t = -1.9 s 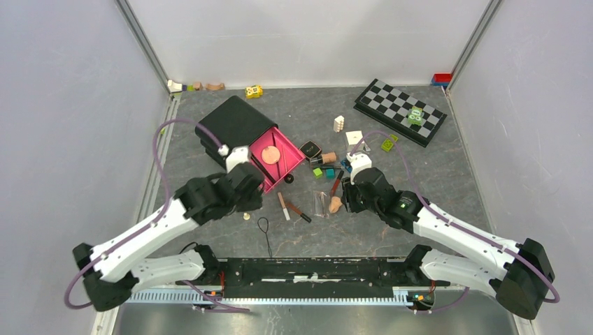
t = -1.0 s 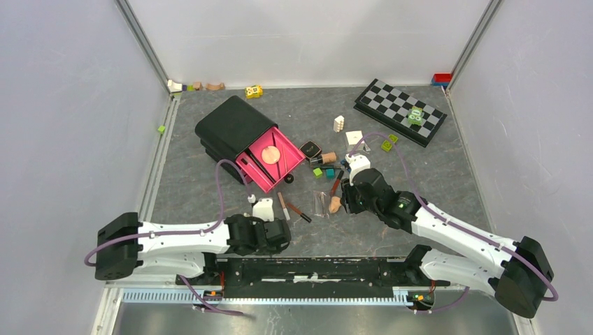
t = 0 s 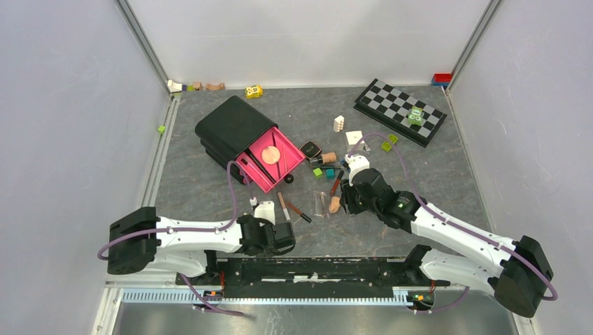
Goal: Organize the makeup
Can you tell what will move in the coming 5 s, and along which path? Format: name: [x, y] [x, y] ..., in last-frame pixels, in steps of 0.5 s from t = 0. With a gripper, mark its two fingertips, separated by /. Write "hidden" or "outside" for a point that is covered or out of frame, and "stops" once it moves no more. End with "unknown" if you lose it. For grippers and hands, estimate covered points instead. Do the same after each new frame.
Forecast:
robot's left gripper: [268, 250]/[270, 250] [266, 250]/[266, 250] [267, 246]/[267, 246] [259, 252]/[272, 252] [264, 255]/[272, 255] [267, 255]/[267, 255] [273, 245]/[273, 245] [286, 235]/[286, 235] [299, 199]/[299, 199] [282, 175]/[282, 175] [272, 169]/[272, 169]

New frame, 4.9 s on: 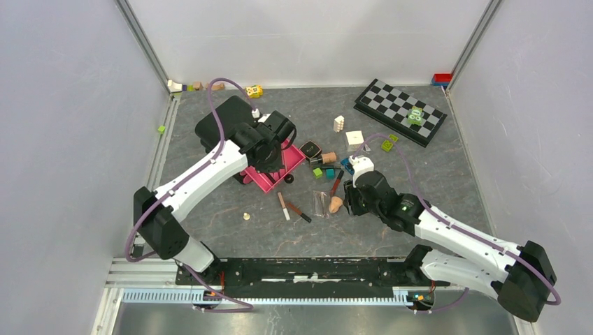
robot's left gripper: [273, 170]/[273, 170] [267, 165]/[267, 165] [262, 163]/[264, 163] [263, 152]/[269, 151] [243, 144]/[258, 143] [239, 153]/[257, 151] [231, 162]/[256, 159] [225, 148]/[250, 142] [212, 115]/[234, 106] [212, 113]/[233, 105] [217, 118]/[237, 110]
robot's right gripper: [344, 202]/[350, 200] [344, 203]/[350, 200] [344, 203]/[351, 200] [346, 204]/[353, 201] [349, 198]/[356, 196] [351, 194]/[359, 192] [333, 197]/[347, 191] [318, 198]/[333, 193] [311, 199]/[324, 195] [298, 189]/[311, 189] [295, 181]/[307, 184]

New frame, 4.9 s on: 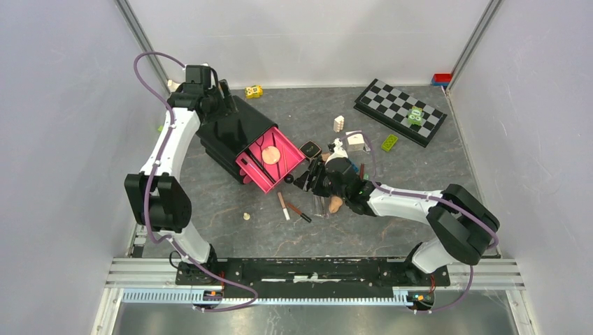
pink drawer with black knob: [271, 159] [271, 159] [271, 159] [265, 155] [255, 145] [248, 140] stops
robot's right gripper: [295, 182]/[307, 185] [296, 181]/[307, 185] [292, 174]/[302, 179] [285, 164]/[296, 170] [272, 152]/[283, 157] [261, 142]/[272, 147] [264, 149]/[276, 152] [266, 159]/[276, 156] [260, 159]/[270, 153] [256, 161]/[266, 157] [254, 159]/[260, 156]

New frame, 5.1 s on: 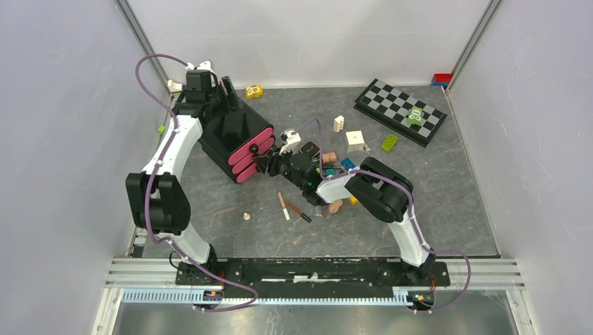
pink drawer with black knob: [246, 147] [251, 153] [256, 159] [260, 163] stops
robot's left gripper: [225, 110]/[242, 104] [225, 110]/[242, 104] [225, 110]/[242, 103] [225, 109]/[242, 103] [225, 109]/[243, 103] [225, 109]/[242, 103] [212, 127]/[232, 119] [201, 157]/[225, 147] [201, 178]/[226, 168] [207, 179]/[231, 170] [207, 178]/[231, 170]
robot's right gripper: [254, 159]/[259, 157] [259, 162]/[264, 160] [269, 176]/[273, 173] [271, 178]/[276, 175] [273, 180]/[280, 176] [283, 179]/[293, 173] [320, 189]/[336, 180] [340, 196]/[363, 184] [350, 193]/[374, 188] [355, 189]/[380, 185] [354, 189]/[380, 186]

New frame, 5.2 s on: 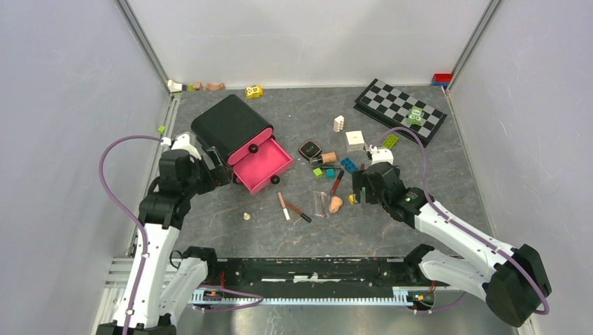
robot's right gripper: [355, 191]/[381, 188] [357, 193]/[382, 189] [353, 193]/[376, 188] [345, 194]/[366, 188] [351, 192]/[373, 188] [351, 183]/[367, 181] [353, 181]/[364, 179] [359, 178]/[370, 178] [363, 181]/[372, 181] [365, 187]/[372, 187] [367, 186]/[371, 185]

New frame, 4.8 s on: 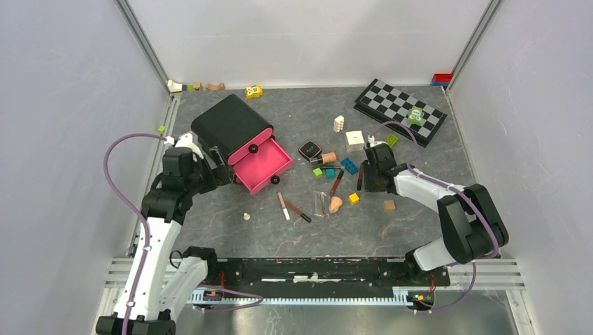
green lip balm tube: hidden hidden [293, 151] [279, 146] [276, 149] [278, 155] stops
robot's right gripper: [367, 187]/[371, 187] [361, 178]/[365, 177] [315, 162]/[318, 160] [283, 153]/[286, 151] [277, 157]/[280, 155] [275, 157]/[282, 152] [287, 150]/[296, 144] [348, 164]/[361, 161] [358, 178]/[369, 177] [360, 179]/[364, 179] [364, 169]/[364, 169]

